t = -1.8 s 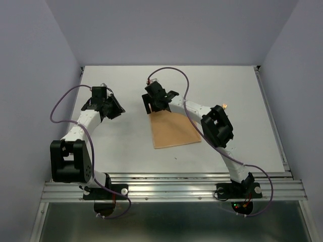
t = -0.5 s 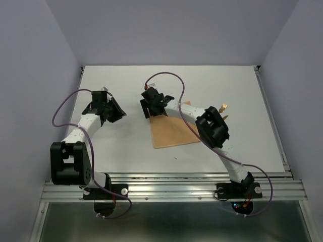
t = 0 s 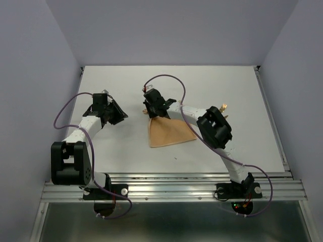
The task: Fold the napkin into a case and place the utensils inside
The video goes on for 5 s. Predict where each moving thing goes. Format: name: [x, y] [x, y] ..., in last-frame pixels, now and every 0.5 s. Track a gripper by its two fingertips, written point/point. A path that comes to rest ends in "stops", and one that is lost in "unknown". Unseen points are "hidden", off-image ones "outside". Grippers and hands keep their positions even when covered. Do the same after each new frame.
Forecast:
orange cloth napkin: [169, 126] [171, 129] [170, 131] [170, 132] [169, 132] [168, 130] [167, 129] [166, 129] [164, 130] stops
robot's left gripper: [124, 118]/[127, 116] [133, 120]/[139, 114] [138, 124]/[144, 119] [143, 123]/[144, 121] [143, 122]/[143, 122] [140, 122]/[140, 122] [140, 123]/[140, 123] [139, 124]/[139, 124] [138, 124]/[138, 124] [137, 125]/[137, 125] [136, 127]/[136, 127]
robot's right gripper: [150, 114]/[150, 114] [147, 122]/[147, 122] [145, 125]/[145, 125] [145, 125]/[145, 125] [150, 128]/[158, 124] [154, 151]/[163, 144] [157, 149]/[163, 145] [161, 148]/[161, 148] [158, 147]/[158, 147] [156, 150]/[156, 150] [159, 150]/[161, 149]

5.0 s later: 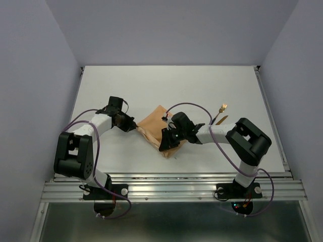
robot's left gripper: [136, 127]/[136, 127] [136, 126]/[136, 126] [136, 126]/[136, 126] [136, 128]/[136, 128] [135, 126]/[135, 126] [136, 128]/[136, 127] [134, 130]/[140, 121] [132, 127]/[133, 125] [136, 128]/[136, 128] [139, 125]/[139, 125] [140, 123]/[140, 123]
robot's right gripper: [159, 150]/[161, 149] [151, 141]/[159, 136] [141, 138]/[149, 130] [140, 132]/[149, 125] [141, 127]/[143, 126] [141, 128]/[141, 128] [141, 127]/[141, 127] [142, 130]/[142, 130] [141, 131]/[141, 131] [139, 132]/[143, 131] [139, 130]/[144, 129]

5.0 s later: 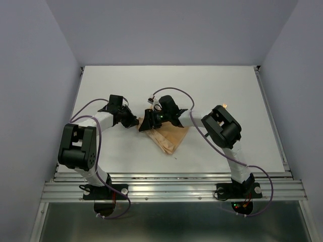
robot's left gripper: [140, 123]/[140, 123] [140, 122]/[140, 122] [135, 122]/[136, 121] [126, 121]/[131, 116] [126, 133]/[135, 127] [128, 139]/[137, 135] [126, 137]/[134, 133] [132, 130]/[133, 129] [139, 133]/[139, 133] [136, 133]/[142, 130] [137, 138]/[146, 134]
robot's right gripper: [139, 130]/[144, 129] [144, 127]/[146, 127] [143, 125]/[148, 125] [154, 121]/[154, 121] [168, 126]/[168, 126] [171, 127]/[171, 127] [173, 130]/[174, 130] [173, 134]/[176, 134] [175, 133]/[180, 133] stops

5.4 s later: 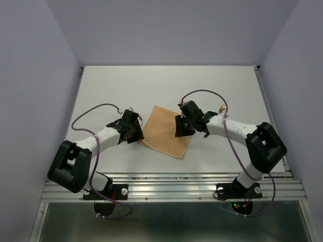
orange cloth napkin: [167, 132] [167, 132] [167, 132] [169, 131] [171, 131] [172, 129] [173, 127] [173, 127] [173, 127] [172, 127] [169, 127]
robot's left gripper: [137, 139]/[143, 137] [135, 139]/[140, 136] [135, 138]/[141, 136] [140, 137]/[140, 137] [143, 133]/[143, 133] [143, 126]/[145, 125] [132, 116]/[134, 115] [118, 117]/[119, 116] [110, 122]/[111, 121] [111, 125]/[113, 123] [115, 127]/[118, 125]
robot's right gripper: [176, 135]/[180, 135] [175, 136]/[180, 135] [175, 136]/[180, 135] [175, 136]/[181, 135] [182, 136]/[185, 135] [179, 141]/[181, 140] [173, 145]/[177, 144] [149, 127]/[157, 122] [140, 130]/[149, 123] [142, 126]/[146, 123] [139, 127]/[139, 127]

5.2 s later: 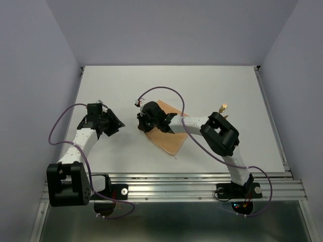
orange cloth napkin: [168, 127] [167, 128] [167, 130] [166, 131] [166, 132] [166, 131] [167, 129] [165, 132] [164, 136] stops
robot's left gripper: [118, 129]/[124, 125] [126, 132]/[133, 124] [134, 133]/[139, 124] [139, 132]/[143, 126] [141, 130]/[141, 130] [141, 129]/[141, 129] [140, 128]/[140, 128] [140, 129]/[140, 129] [139, 126]/[139, 126] stops
robot's right gripper: [139, 127]/[139, 127] [138, 128]/[138, 128] [138, 130]/[138, 130] [138, 132]/[138, 132] [137, 134]/[144, 130] [160, 144]/[169, 138] [166, 154]/[172, 148] [167, 151]/[167, 151] [156, 158]/[156, 158] [152, 158]/[152, 158] [155, 157]/[155, 157]

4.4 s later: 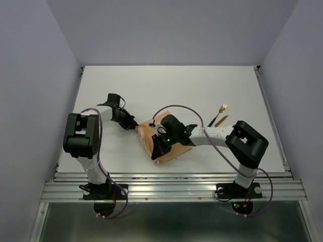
orange cloth napkin: [164, 137] [163, 136] [162, 135] [162, 135] [161, 135] [160, 135] [160, 135] [160, 134] [161, 134] [161, 133] [161, 131]
robot's left gripper: [139, 127]/[139, 127] [138, 127]/[138, 127] [137, 125]/[137, 125] [136, 127]/[136, 127] [136, 126]/[136, 126] [136, 126]/[136, 126] [136, 126]/[136, 126] [135, 129]/[137, 126] [130, 127]/[134, 121] [130, 125]/[130, 125] [130, 130]/[130, 130]
robot's right gripper: [151, 159]/[151, 159] [154, 157]/[154, 157] [154, 154]/[160, 152] [139, 134]/[148, 129] [135, 137]/[144, 130] [137, 132]/[146, 126] [139, 129]/[140, 128] [139, 130]/[139, 130] [139, 129]/[139, 129] [136, 131]/[136, 131] [137, 134]/[137, 134]

